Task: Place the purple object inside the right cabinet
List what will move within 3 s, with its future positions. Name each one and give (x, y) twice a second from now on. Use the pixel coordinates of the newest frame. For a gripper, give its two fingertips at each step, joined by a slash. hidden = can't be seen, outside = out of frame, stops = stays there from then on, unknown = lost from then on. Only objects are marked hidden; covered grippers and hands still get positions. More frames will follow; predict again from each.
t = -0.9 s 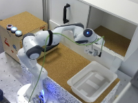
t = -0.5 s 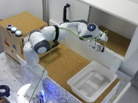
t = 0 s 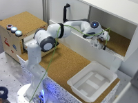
gripper: (103, 38)/(100, 37) (103, 41)/(98, 38) (96, 47)/(88, 43) (90, 49)/(81, 45) (89, 49)/(81, 46) (89, 48)/(80, 45) (79, 38)/(71, 37)

